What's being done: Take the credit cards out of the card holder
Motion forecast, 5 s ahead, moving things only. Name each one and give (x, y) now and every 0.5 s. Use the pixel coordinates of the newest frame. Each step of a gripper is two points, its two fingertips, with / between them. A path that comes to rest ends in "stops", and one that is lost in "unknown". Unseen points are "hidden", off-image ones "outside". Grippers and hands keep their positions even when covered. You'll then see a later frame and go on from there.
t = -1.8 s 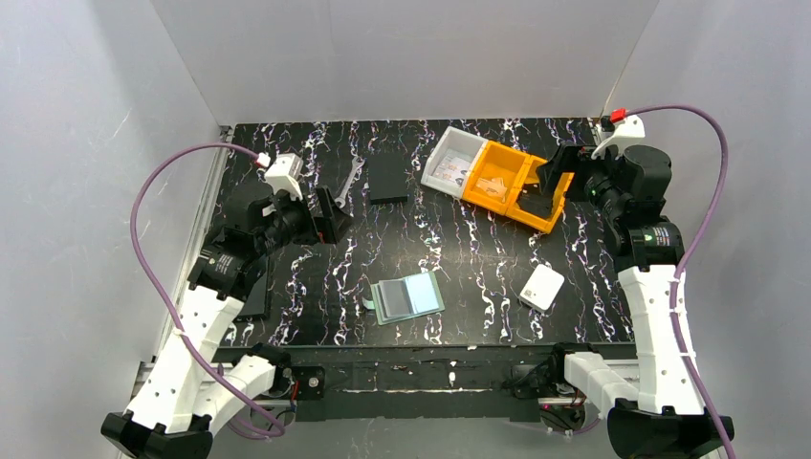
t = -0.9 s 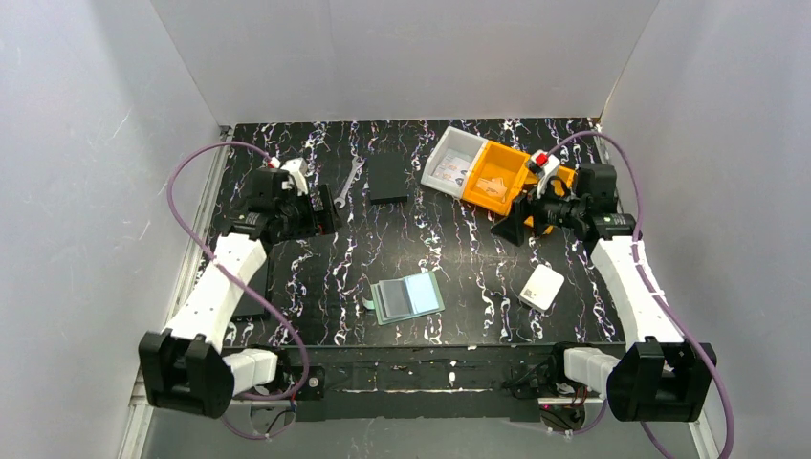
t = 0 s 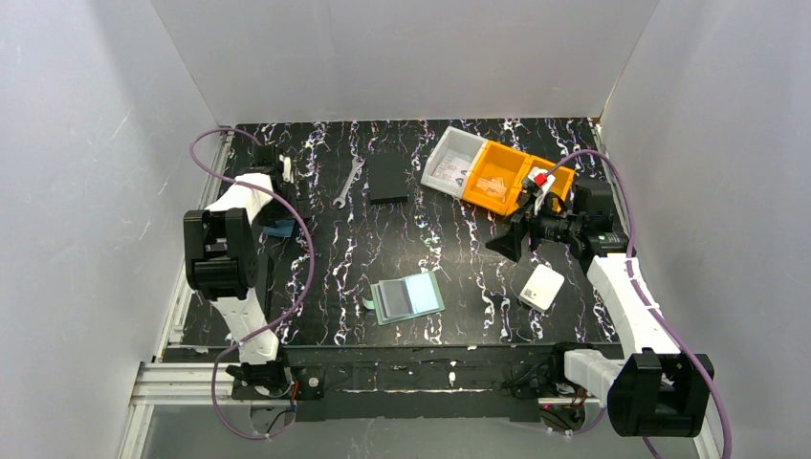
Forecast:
dark blue card holder: (281, 219) (281, 219) (282, 218) (287, 216) (300, 215) (320, 212) (361, 221) (424, 258) (463, 295) (468, 297) (473, 300)
robot's left gripper: (274, 226)/(304, 222) (256, 226)/(286, 214) (254, 227)/(272, 211) (268, 228)/(277, 216) (280, 220)/(280, 219) (292, 207)/(293, 206) (353, 220)/(353, 219) (428, 263)/(429, 263) (458, 293)/(459, 293) (439, 303)/(458, 301) (419, 300)/(439, 317)

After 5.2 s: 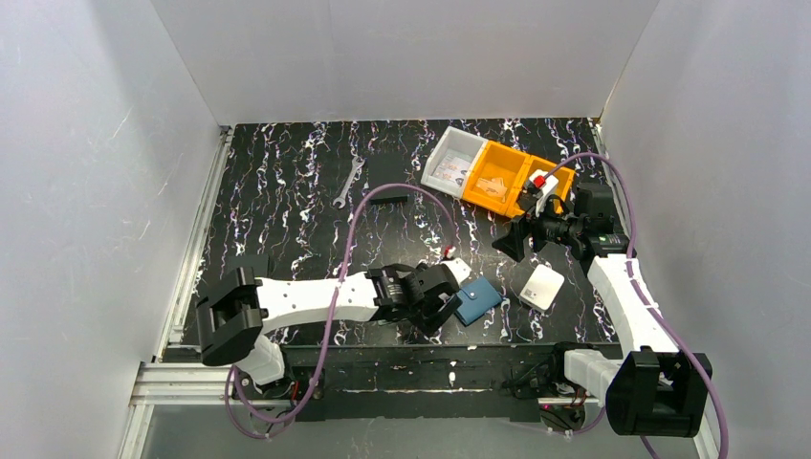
light green card holder: hidden hidden (356, 283) (329, 272) (328, 264) stops
robot's left gripper: (414, 301)/(433, 321) (417, 296)/(428, 320) (410, 288)/(416, 299) (346, 254)/(354, 258) (381, 253)/(397, 256) (439, 296)/(455, 311) (445, 271)/(465, 304) (463, 275)/(473, 303) (470, 276)/(476, 297) (473, 289)/(473, 291) (464, 291)/(467, 295)
robot's right gripper: (493, 242)/(513, 222) (492, 242)/(512, 223) (492, 243)/(512, 223) (492, 243)/(512, 223) (492, 256)/(508, 232) (498, 293)/(503, 262) (498, 274)/(511, 253) (502, 267)/(519, 249) (502, 267)/(519, 249) (501, 268)/(517, 250) (499, 273)/(513, 254)

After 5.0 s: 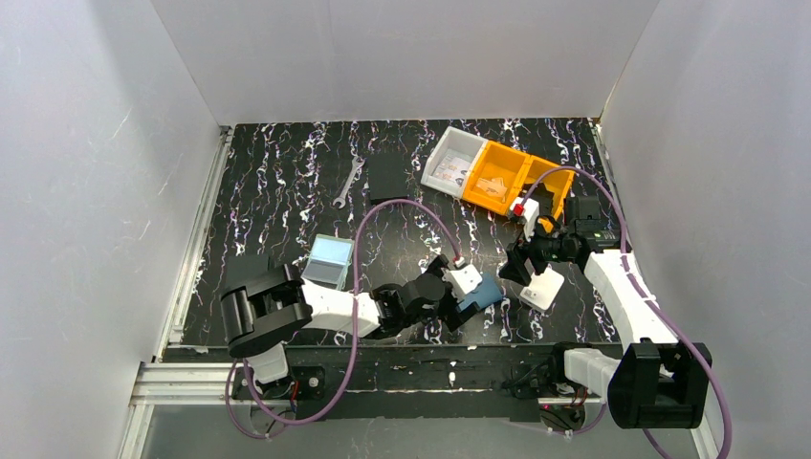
dark blue card holder: (478, 295) (478, 294) (478, 294) (478, 294) (478, 294) (478, 293) (478, 291) (471, 287) (451, 277) (432, 270) (432, 277)
robot's left gripper: (451, 275)/(472, 306) (448, 272)/(465, 308) (451, 273)/(465, 307) (470, 272)/(480, 298) (473, 274)/(478, 291) (470, 273)/(477, 288) (469, 271)/(475, 285) (476, 278)/(478, 282) (455, 267)/(456, 268) (441, 259)/(442, 260) (428, 263)/(429, 263)
robot's right gripper: (499, 273)/(512, 252) (489, 280)/(499, 264) (481, 281)/(489, 270) (487, 273)/(489, 270) (487, 273)/(489, 271) (487, 274)/(488, 273) (487, 274)/(488, 273) (487, 274)/(488, 272) (486, 277)/(487, 276) (486, 277)/(487, 275) (462, 282)/(470, 269)

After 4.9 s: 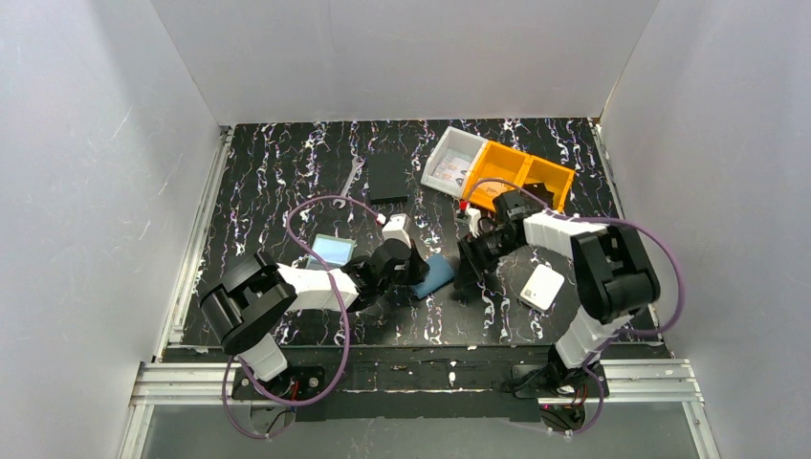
dark blue card holder: (432, 276) (427, 279) (427, 275) (430, 275) (432, 271) (435, 270) (435, 270) (432, 269) (420, 264) (410, 262) (415, 271)
robot's left gripper: (427, 265)/(428, 265) (432, 265)/(433, 265) (409, 255)/(439, 270) (418, 258)/(431, 281) (419, 258)/(427, 272) (416, 251)/(427, 268) (423, 246)/(433, 265) (428, 251)/(432, 259) (415, 249)/(416, 250) (412, 254)/(413, 255) (418, 264)/(419, 264)
robot's right gripper: (454, 285)/(463, 277) (444, 279)/(449, 276) (447, 278)/(448, 278) (447, 278)/(447, 278) (447, 279)/(447, 279) (447, 280)/(447, 280) (447, 281)/(447, 281) (447, 281)/(447, 281) (447, 280)/(447, 280) (439, 278)/(445, 274) (430, 267)/(438, 265)

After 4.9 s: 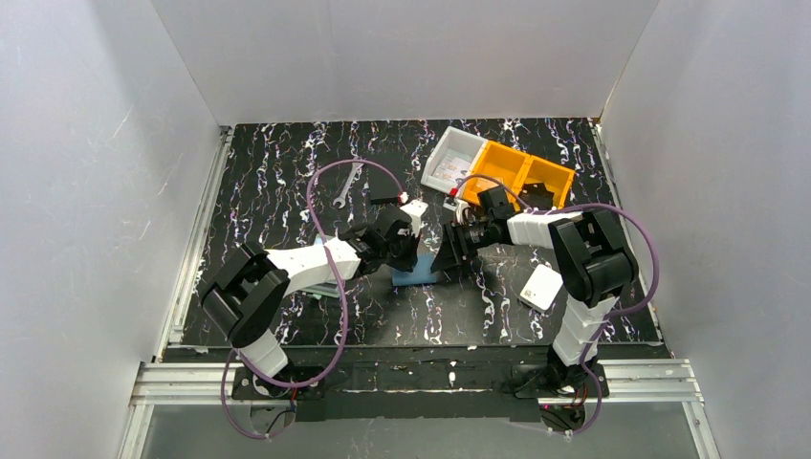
dark blue card holder: (414, 270) (417, 277) (424, 287) (427, 299) (426, 303) (426, 303) (421, 294) (412, 291) (413, 293) (423, 295) (422, 298)
robot's left gripper: (416, 260)/(417, 261) (417, 265)/(418, 265) (398, 250)/(399, 250) (385, 268)/(404, 276) (400, 285)/(427, 311) (395, 279)/(417, 290) (396, 286)/(398, 286) (388, 280)/(389, 280) (385, 282)/(386, 282) (399, 282)/(400, 282) (402, 281)/(403, 281)
robot's right gripper: (431, 269)/(439, 266) (432, 268)/(433, 267) (433, 267)/(433, 267) (438, 275)/(438, 275) (434, 285)/(434, 285) (434, 285)/(434, 285) (435, 286)/(435, 286) (439, 282)/(439, 282) (473, 285)/(467, 274) (421, 278)/(420, 272) (424, 298)/(424, 298)

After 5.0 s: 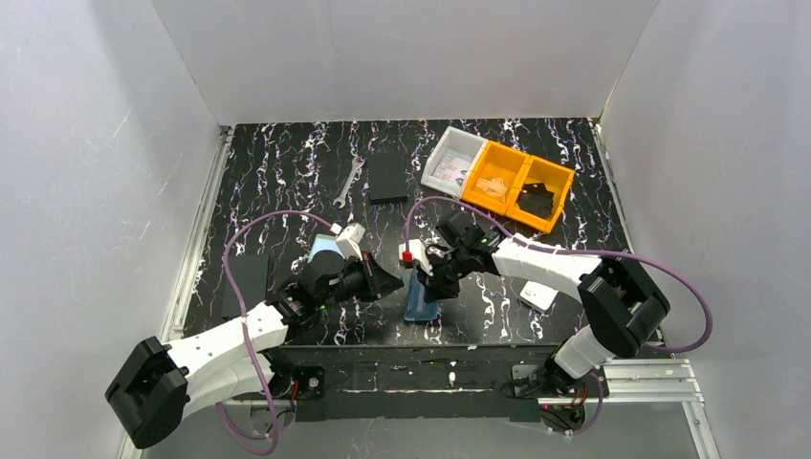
dark blue card holder: (422, 298) (416, 297) (411, 297) (407, 298) stops
robot's left gripper: (402, 282)/(402, 282) (391, 294)/(394, 294) (379, 301)/(391, 299) (366, 298)/(383, 297) (381, 303)/(389, 301) (382, 302)/(389, 300) (379, 305)/(384, 303) (378, 301)/(382, 299) (382, 300)/(386, 298) stops
robot's right gripper: (425, 300)/(425, 300) (420, 293)/(420, 290) (404, 289)/(405, 286) (396, 297)/(396, 294) (402, 294)/(403, 288) (405, 287)/(407, 283) (406, 288)/(408, 285) (404, 290)/(407, 289) stops

